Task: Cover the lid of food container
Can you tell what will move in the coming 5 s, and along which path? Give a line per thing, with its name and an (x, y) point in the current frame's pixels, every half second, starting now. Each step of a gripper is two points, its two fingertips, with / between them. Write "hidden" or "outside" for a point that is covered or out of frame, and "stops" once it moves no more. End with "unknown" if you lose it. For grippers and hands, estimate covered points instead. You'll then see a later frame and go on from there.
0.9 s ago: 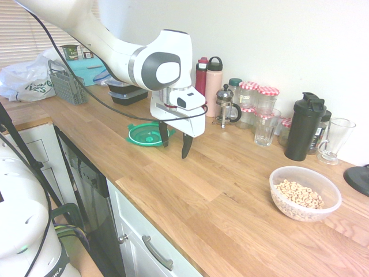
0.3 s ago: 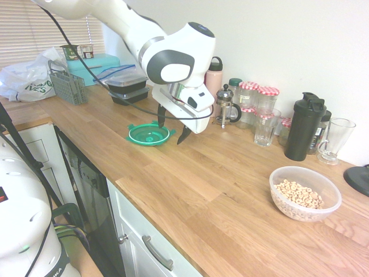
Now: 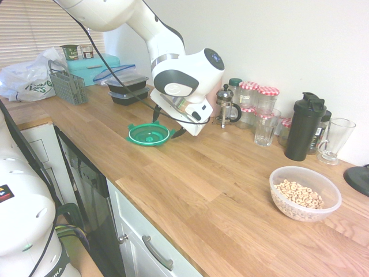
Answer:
green plastic lid: (150, 134) (150, 134) (149, 134) (147, 134) (147, 132) (164, 126) (180, 120) (206, 114) (270, 111) (325, 116) (354, 139)
gripper: (173, 136)/(157, 121) (170, 139)/(154, 125) (165, 143)/(151, 128) (162, 143)/(152, 132) (160, 141)/(155, 135) (160, 137)/(160, 137) (171, 118)/(171, 118) (223, 100)/(223, 100) (292, 83)/(292, 83) (346, 85)/(346, 85) (368, 98)/(368, 98)

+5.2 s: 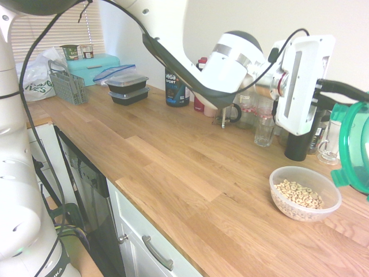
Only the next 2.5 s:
green plastic lid: (366, 148) (343, 165) (333, 171) (331, 171) (320, 174) (306, 181)
gripper: (364, 112)/(364, 112) (343, 131)/(343, 131) (334, 137)/(334, 137) (330, 138)/(330, 138) (316, 138)/(316, 138) (282, 154)/(281, 155)

